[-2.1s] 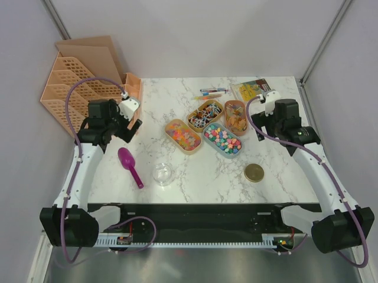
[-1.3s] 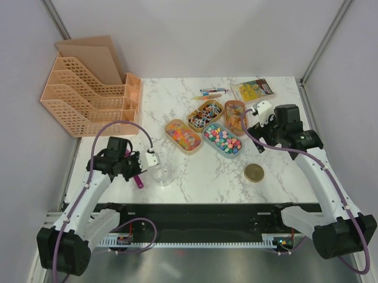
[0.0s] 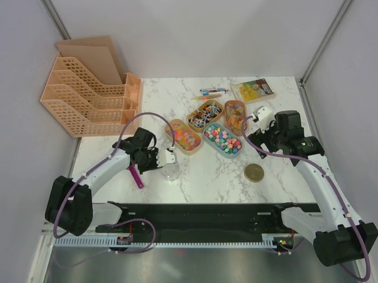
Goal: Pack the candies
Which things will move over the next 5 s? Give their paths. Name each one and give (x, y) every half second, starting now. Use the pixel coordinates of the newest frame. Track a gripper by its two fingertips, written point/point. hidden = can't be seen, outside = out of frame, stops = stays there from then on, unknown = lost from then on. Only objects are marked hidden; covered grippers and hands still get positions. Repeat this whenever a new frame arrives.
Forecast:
clear round jar: (170, 170) (172, 170) (181, 175) (184, 176) (193, 174) stops
robot's left gripper: (152, 168)/(152, 168) (159, 164)/(159, 164) (170, 168)/(170, 168) (165, 179)/(165, 179) (184, 179)/(184, 179) (141, 143)/(140, 160) (125, 175)/(125, 175) (133, 185)/(133, 185) (149, 175)/(148, 178) (141, 150)/(144, 168) (127, 160)/(135, 175)
robot's right gripper: (257, 148)/(274, 134) (258, 147)/(276, 134) (259, 148)/(277, 135) (260, 149)/(278, 136) (260, 150)/(278, 136) (258, 153)/(275, 139) (258, 153)/(274, 140) (257, 154)/(273, 141) (257, 154)/(273, 140) (254, 155)/(269, 142) (252, 154)/(266, 140)

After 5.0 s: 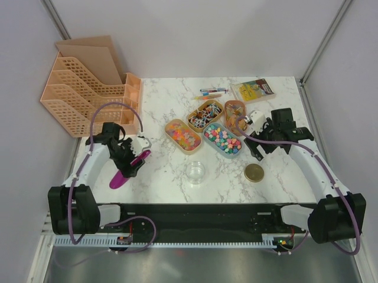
magenta plastic scoop: (128, 171) (128, 171) (128, 171) (131, 164) (153, 150) (173, 136) (176, 123) (179, 118) (179, 118) stops
robot's left gripper: (127, 160)/(135, 175) (119, 168)/(129, 181) (117, 173)/(126, 184) (120, 173)/(126, 183) (140, 130)/(143, 140) (165, 120)/(167, 127) (170, 113)/(170, 113) (170, 107)/(170, 107) (167, 107)/(167, 107) (162, 103)/(162, 103) (162, 105)/(162, 105)
robot's right gripper: (252, 154)/(266, 140) (250, 152)/(264, 138) (250, 152)/(264, 138) (250, 151)/(263, 137) (246, 142)/(259, 122) (238, 140)/(249, 119) (229, 141)/(239, 120) (211, 165)/(213, 148) (193, 146)/(200, 132) (189, 146)/(195, 134) (189, 142)/(192, 135)

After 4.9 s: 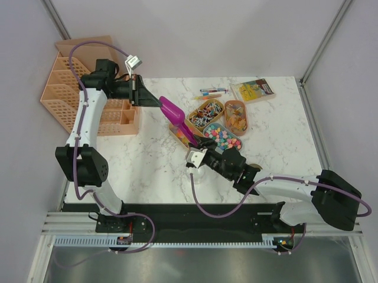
magenta plastic scoop: (176, 117) (175, 118) (173, 118) (171, 121) (170, 127) (175, 143) (179, 142) (184, 138) (184, 138) (184, 143) (185, 144)
robot's left gripper: (162, 104)/(162, 104) (161, 107)/(161, 107) (157, 106)/(157, 106) (155, 107)/(155, 107) (149, 109)/(152, 113) (141, 123)/(146, 138) (141, 115)/(146, 127) (145, 123)/(149, 136) (157, 127)/(159, 139) (155, 124)/(157, 135) (160, 127)/(161, 137)
robot's right gripper: (189, 143)/(193, 134) (189, 137)/(189, 137) (187, 142)/(193, 131) (190, 133)/(190, 133) (198, 133)/(198, 133) (203, 146)/(203, 146) (205, 148)/(205, 148) (210, 147)/(210, 147) (208, 147)/(208, 147) (209, 153)/(209, 153) (210, 153)/(210, 153)

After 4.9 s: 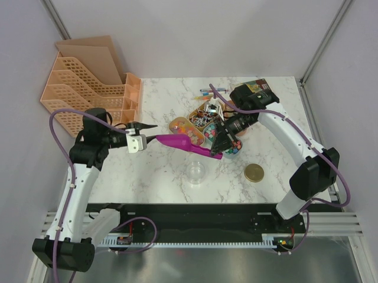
magenta plastic scoop: (185, 144) (184, 142) (186, 137) (189, 121) (189, 119) (191, 118) (191, 118) (191, 118) (195, 116) (210, 116) (232, 130)
robot's left gripper: (158, 126)/(159, 135) (163, 131)/(163, 136) (164, 129)/(164, 130) (169, 112)/(169, 112) (171, 111)/(171, 111) (173, 110)/(173, 111) (172, 109)/(172, 110) (172, 109)/(172, 110) (172, 106)/(172, 116) (161, 106)/(164, 113) (171, 103)/(171, 103)
robot's right gripper: (210, 153)/(210, 153) (208, 152)/(208, 152) (214, 152)/(214, 145) (221, 138)/(227, 121) (210, 129)/(217, 112) (207, 134)/(211, 119) (207, 130)/(210, 119) (207, 126)/(209, 119) (209, 127)/(211, 121) (224, 120)/(228, 115) (236, 139)/(240, 135)

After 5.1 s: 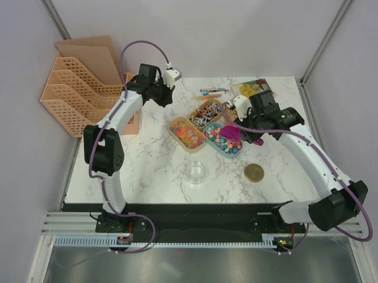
magenta plastic scoop: (238, 136) (242, 141) (247, 147) (245, 145) (234, 141) (229, 141) (225, 139) stops
blue tray of colourful star candies: (223, 140) (223, 140) (223, 140) (223, 140) (223, 140) (218, 137) (216, 136) stops
scoopful of colourful star candies: (223, 140) (223, 140) (223, 140) (223, 140) (222, 139) (217, 136) (215, 134) (215, 133) stops
robot's left gripper: (172, 102)/(172, 102) (172, 103)/(172, 103) (173, 110)/(173, 110) (172, 112)/(172, 112) (171, 114)/(171, 114) (170, 117)/(170, 117) (170, 118)/(170, 118) (170, 121)/(170, 121) (169, 122)/(169, 122) (168, 122)/(168, 122) (166, 121)/(166, 121)
robot's right gripper: (243, 138)/(247, 134) (246, 141)/(250, 138) (251, 147)/(255, 144) (248, 145)/(252, 142) (238, 140)/(241, 137) (233, 144)/(237, 141) (230, 142)/(234, 140) (227, 141)/(231, 139) stops

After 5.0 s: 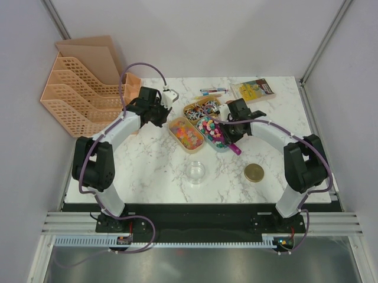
magenta plastic scoop: (223, 139) (223, 135) (225, 139) (224, 139) (223, 138) (223, 139) (222, 137) (221, 133) (219, 133) (216, 156) (214, 167)
scoopful of colourful star candies: (215, 131) (215, 130) (216, 131) (216, 131) (215, 130) (215, 130) (215, 129) (215, 125) (212, 127) (208, 154) (206, 167)
robot's left gripper: (166, 121)/(166, 121) (156, 111)/(169, 121) (149, 112)/(163, 123) (147, 114)/(161, 125) (146, 114)/(160, 124) (146, 114)/(160, 125) (145, 115)/(160, 126) (143, 114)/(158, 125) (130, 111)/(146, 121) (126, 115)/(143, 124) (127, 115)/(144, 123)
robot's right gripper: (226, 142)/(229, 140) (225, 136)/(229, 134) (227, 143)/(230, 140) (225, 142)/(229, 139) (225, 142)/(229, 139) (226, 145)/(230, 142) (228, 144)/(229, 143) (229, 141)/(231, 139) (228, 144)/(230, 142) (234, 159)/(235, 155) (234, 170)/(234, 166)

